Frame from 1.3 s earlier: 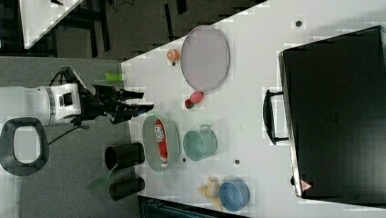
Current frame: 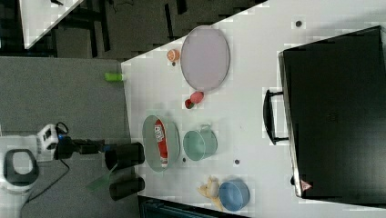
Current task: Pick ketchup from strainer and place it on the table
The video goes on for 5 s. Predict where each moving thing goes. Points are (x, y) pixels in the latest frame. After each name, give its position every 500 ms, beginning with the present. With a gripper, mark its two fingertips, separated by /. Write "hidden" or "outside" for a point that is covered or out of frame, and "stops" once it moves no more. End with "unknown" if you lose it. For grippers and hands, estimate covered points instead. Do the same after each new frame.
red ketchup bottle: (161, 142) (161, 142) (161, 142) (161, 142) (152, 141) (143, 139) (131, 128) (118, 113) (149, 101) (183, 89) (205, 91)
black robot gripper: (115, 148)/(104, 143) (124, 151)/(114, 147) (141, 151)/(132, 147) (165, 147)/(156, 144) (158, 146)/(148, 143) (151, 146)/(139, 143) (139, 135)/(126, 132) (127, 120)/(113, 116) (159, 109)/(145, 105) (193, 98)/(179, 94) (213, 100)/(200, 97)

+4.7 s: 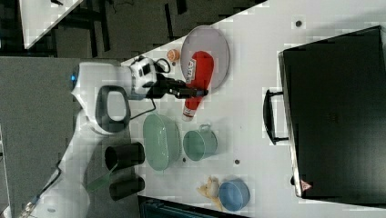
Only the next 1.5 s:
red ketchup bottle: (198, 83) (210, 98) (223, 113) (230, 121)
black robot gripper: (207, 93)/(194, 89) (218, 106)/(205, 103) (228, 120)/(216, 116) (233, 127)/(222, 123)

